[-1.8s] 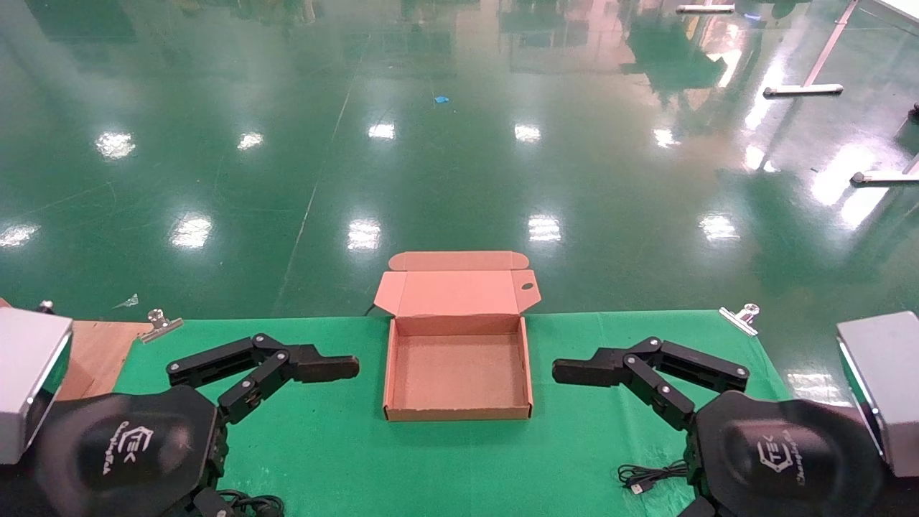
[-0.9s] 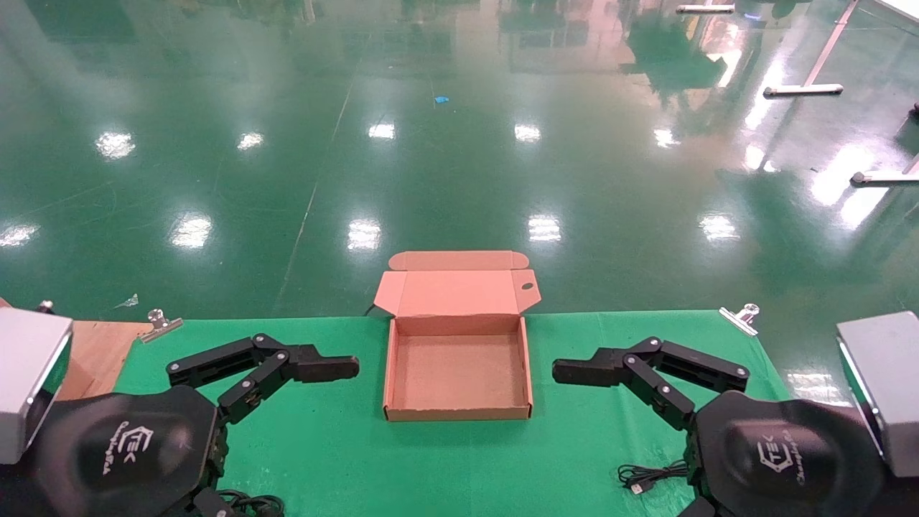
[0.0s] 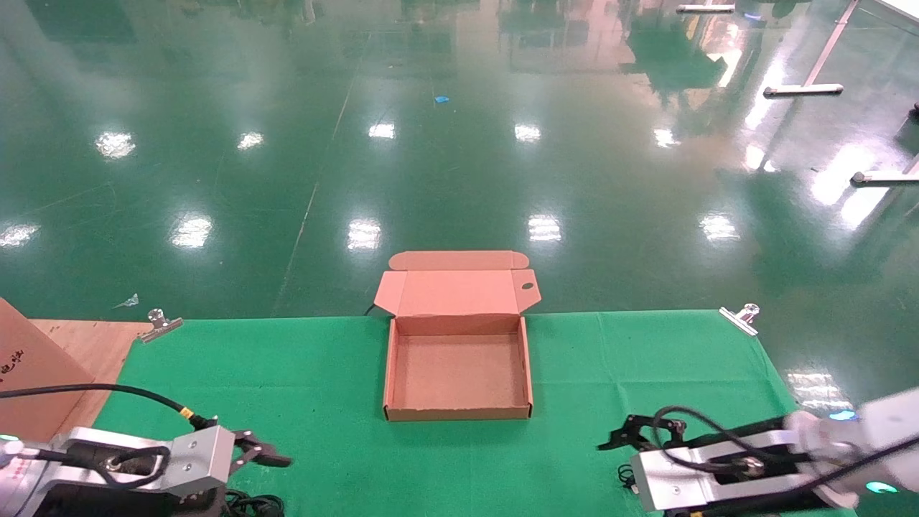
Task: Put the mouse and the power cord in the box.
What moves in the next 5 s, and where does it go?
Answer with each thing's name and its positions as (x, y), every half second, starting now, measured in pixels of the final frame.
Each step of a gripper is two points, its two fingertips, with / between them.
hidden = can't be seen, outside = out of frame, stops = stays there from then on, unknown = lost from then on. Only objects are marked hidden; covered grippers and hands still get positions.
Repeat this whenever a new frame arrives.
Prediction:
black computer mouse: hidden (751, 507) (751, 507) (751, 507) (749, 506) (745, 504) (741, 502) (698, 452) (624, 368) (543, 289) (528, 279)
bundled black power cord: (230, 504) (230, 504) (230, 500) (230, 497) (231, 501) (234, 508) (237, 514) (256, 476) (303, 367) (359, 257) (419, 280)
robot's left gripper: outside/(292, 461) outside/(232, 461) (210, 507)/(219, 448) (213, 511)/(222, 453) (222, 508)/(230, 463) (228, 510)/(232, 489) (234, 516)/(238, 502) (250, 487)/(254, 472) (297, 381)/(300, 368) (349, 271)/(350, 258) (404, 284)/(406, 272)
robot's right gripper: outside/(608, 467) (665, 510)/(637, 450) (662, 511)/(635, 453) outside/(637, 463) (660, 511)/(639, 468) (648, 503)/(639, 484) (643, 492)/(639, 482) (637, 435)/(634, 426) (594, 331)/(591, 322) (525, 258)/(522, 249) (523, 256)/(520, 247)

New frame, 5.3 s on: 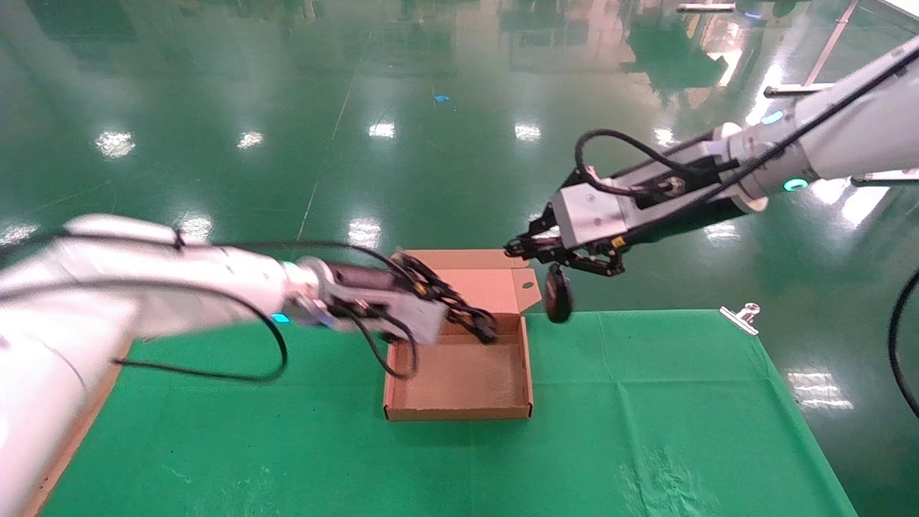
black computer mouse: (557, 296) (593, 347) (580, 357) (602, 369) (574, 364) (511, 334) (485, 353) (465, 360) (459, 349) stops
bundled black power cord: (457, 309) (467, 320) (488, 358) (494, 371) (496, 396) stops
robot's left gripper: (440, 299)/(443, 288) (458, 323)/(460, 312) (473, 361)/(475, 350) (484, 369)/(485, 356) (479, 367)/(481, 343) (428, 335)/(419, 294) (389, 323)/(372, 270) (391, 324)/(374, 271) (403, 322)/(381, 266) (407, 321)/(380, 260) (395, 346)/(370, 271)
robot's right gripper: (536, 268)/(533, 259) (554, 306)/(551, 296) (568, 330)/(565, 321) (573, 339)/(570, 330) (565, 339)/(562, 330) (502, 320)/(498, 311) (459, 343)/(455, 334) (462, 346)/(455, 329) (459, 365)/(450, 324) (466, 388)/(468, 320) (492, 414)/(504, 331)

